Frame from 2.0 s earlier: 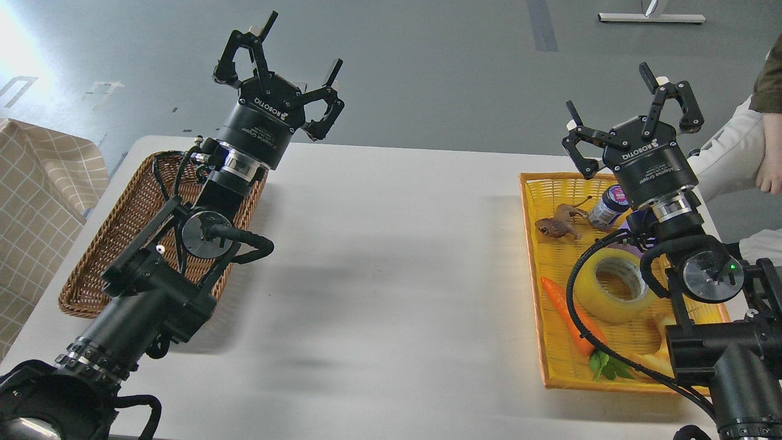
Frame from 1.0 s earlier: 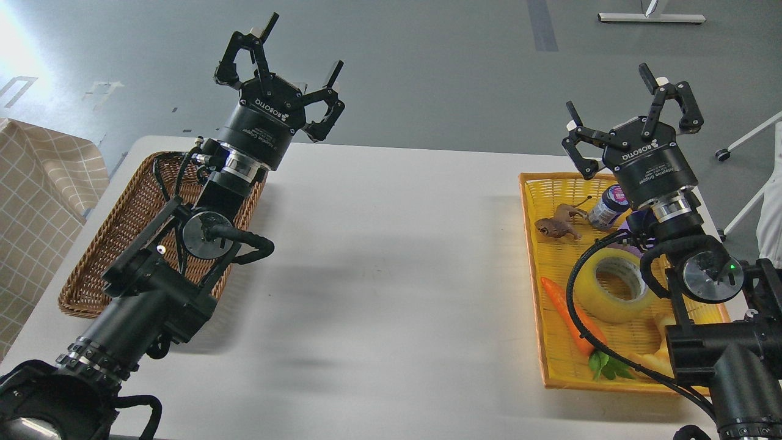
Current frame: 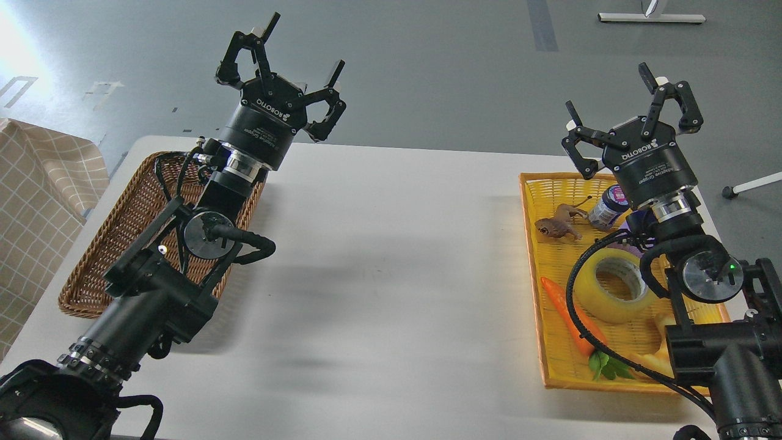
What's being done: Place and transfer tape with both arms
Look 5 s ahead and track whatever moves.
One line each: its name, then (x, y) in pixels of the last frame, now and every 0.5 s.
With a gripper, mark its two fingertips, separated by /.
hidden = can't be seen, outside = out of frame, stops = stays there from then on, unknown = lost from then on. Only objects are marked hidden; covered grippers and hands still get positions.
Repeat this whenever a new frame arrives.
robot's left gripper: (275, 18)/(335, 60) (275, 17)/(335, 59) (275, 17)/(335, 59) (274, 17)/(334, 59) (273, 16)/(333, 58) (273, 16)/(333, 58) (274, 16)/(334, 58) (273, 16)/(333, 58) (267, 13)/(327, 55) stops
robot's right gripper: (640, 68)/(573, 101) (640, 68)/(573, 101) (639, 69)/(572, 102) (639, 69)/(572, 102) (641, 66)/(573, 99) (640, 68)/(573, 102) (652, 64)/(585, 102) (616, 73)/(568, 124) (579, 119)/(578, 167) (631, 164)/(663, 192) (659, 219)/(710, 232)

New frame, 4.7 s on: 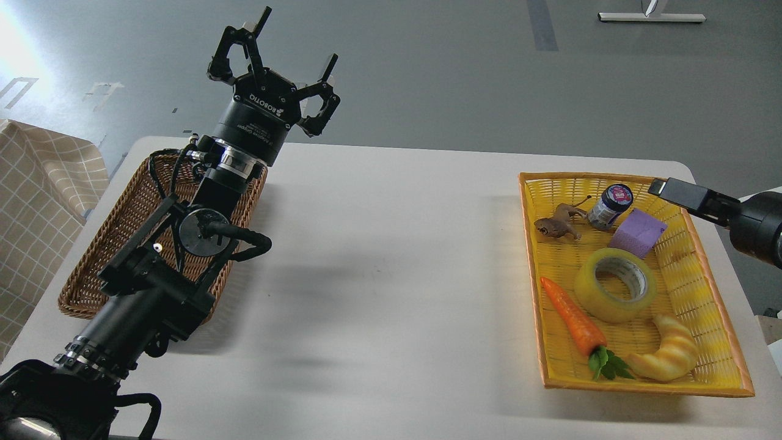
yellow tape roll: (615, 285) (615, 285) (615, 285) (615, 285) (615, 285) (615, 283) (610, 264) (583, 213) (512, 170) (430, 198) (401, 223)
robot's left gripper: (267, 12)/(328, 54) (261, 9)/(323, 50) (255, 6)/(318, 47) stops
robot's right gripper: (657, 188)/(702, 208) (659, 241)/(714, 246) (632, 250)/(683, 251) (628, 269)/(671, 269) (628, 273)/(658, 273) (631, 273)/(649, 274) (639, 260)/(639, 260) (629, 193)/(629, 193) (537, 158)/(537, 158) (452, 185)/(452, 185) (421, 209)/(421, 209)

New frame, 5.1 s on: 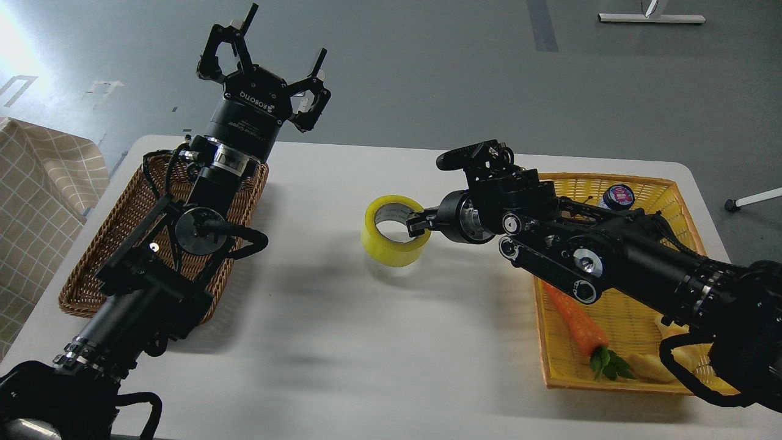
yellow tape roll: (396, 230) (407, 246) stops
robot's left gripper: (253, 9)/(317, 49) (247, 6)/(311, 44) (247, 6)/(311, 44) (247, 6)/(311, 45) (247, 7)/(311, 45) (249, 8)/(312, 48) (252, 11)/(314, 51) (254, 17)/(315, 57) (266, 31)/(323, 72) (317, 29)/(352, 83) (381, 60)/(377, 103)
robot's right gripper: (418, 217)/(418, 217) (427, 232)/(427, 232) (419, 236)/(436, 230) (407, 238)/(446, 226) (403, 201)/(446, 193) (497, 87)/(525, 119) outside/(601, 39) (681, 5)/(606, 55) (691, 52)/(615, 90) (707, 65)/(629, 100) (714, 89)/(637, 119)

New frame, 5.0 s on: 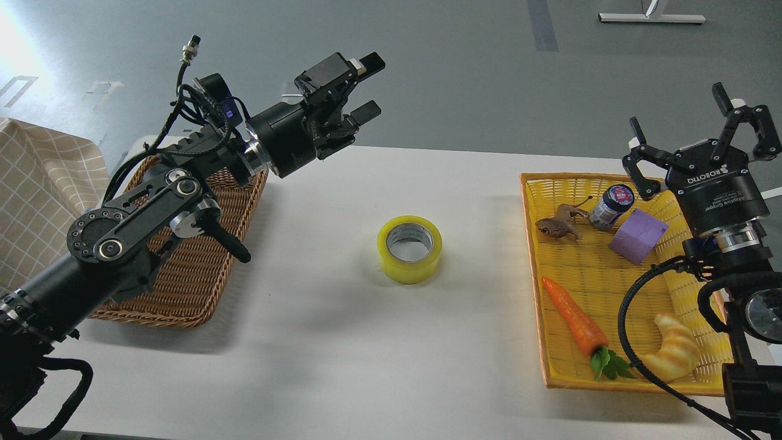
yellow tape roll: (409, 249) (409, 249) (409, 249) (409, 249) (409, 249) (410, 250) (419, 227) (410, 180) (311, 149) (217, 169) (185, 208)
robot's left gripper: (383, 61)/(378, 103) (442, 159)/(409, 151) (430, 221)/(392, 198) (422, 228)/(384, 204) (412, 232)/(375, 210) (399, 228)/(392, 224) (413, 231)/(413, 231) (392, 149)/(392, 149) (295, 119)/(295, 119) (184, 143)/(184, 143) (159, 194)/(159, 194)
robot's right gripper: (714, 90)/(637, 120) (705, 108)/(631, 135) (700, 114)/(627, 140) (698, 119)/(626, 145) (697, 125)/(626, 150) (695, 128)/(624, 153) (693, 131)/(622, 155) (692, 132)/(622, 156) (690, 133)/(620, 157) (678, 135)/(609, 159) (675, 137)/(607, 161)

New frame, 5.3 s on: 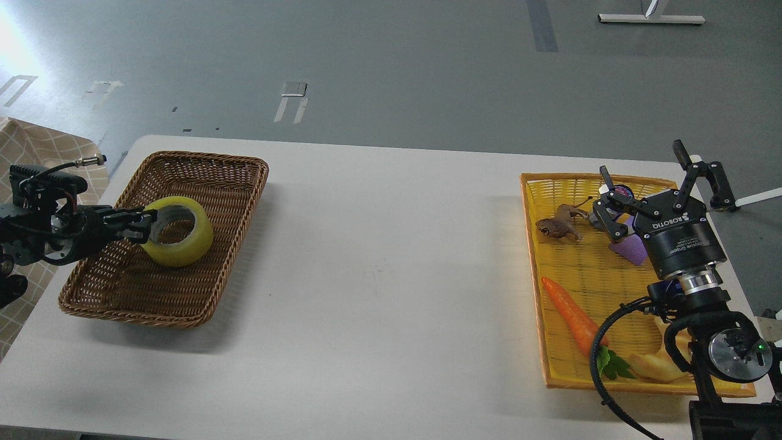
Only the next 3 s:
robot's left gripper: (151, 211)/(151, 211) (160, 223)/(135, 218) (177, 187)/(141, 184) (223, 31)/(203, 64) outside/(319, 36) (315, 20)/(357, 76) (304, 47)/(351, 95)
robot's right gripper: (674, 144)/(607, 167) (673, 145)/(606, 168) (673, 145)/(606, 168) (676, 139)/(608, 163) (687, 100)/(615, 129) (666, 82)/(598, 116) (609, 46)/(549, 87)

